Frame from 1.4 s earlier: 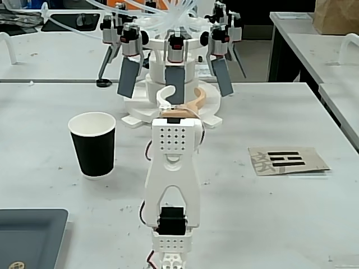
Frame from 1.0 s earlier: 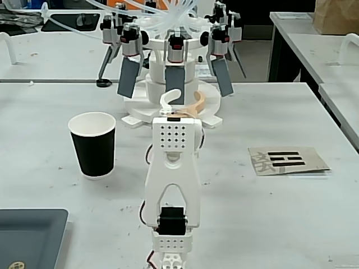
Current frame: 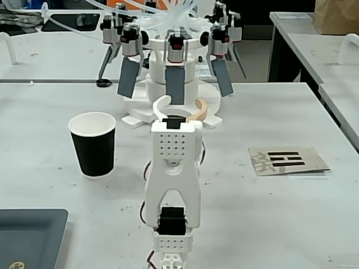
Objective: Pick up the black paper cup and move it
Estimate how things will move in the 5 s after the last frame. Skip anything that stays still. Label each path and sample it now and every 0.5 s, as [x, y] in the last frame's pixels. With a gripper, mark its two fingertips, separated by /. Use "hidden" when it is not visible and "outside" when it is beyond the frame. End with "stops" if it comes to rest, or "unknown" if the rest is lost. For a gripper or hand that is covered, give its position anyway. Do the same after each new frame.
black paper cup: [94, 145] [94, 145] [94, 145] [94, 145] [94, 145] [94, 145] [94, 145] [94, 145] [94, 145] [95, 143] [98, 138]
white and tan robot gripper: [169, 98]/[197, 101] [149, 105]/[190, 105] [128, 112]/[183, 110] [107, 118]/[173, 113] [83, 123]/[151, 113] [63, 129]/[130, 115] [52, 132]/[117, 117] [50, 135]/[115, 121] [56, 133]/[114, 123] [69, 126]/[114, 123] [76, 122]/[114, 123]

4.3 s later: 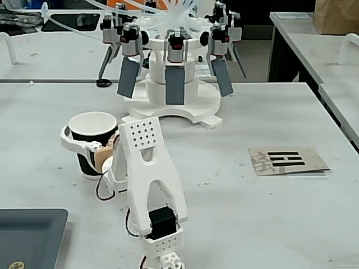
black paper cup: [94, 145] [97, 140] [100, 136] [104, 133] [115, 130] [134, 132] [153, 134] [171, 136] [178, 122] [185, 111] [187, 104]
white and tan robot gripper: [66, 128]/[114, 123] [73, 124]/[114, 123] [78, 121]/[115, 121] [82, 118]/[120, 115] [94, 114]/[132, 111] [113, 116]/[151, 113] [132, 117]/[170, 115] [151, 118]/[187, 118] [159, 105]/[194, 106] [168, 94]/[200, 96] [170, 88]/[202, 90]

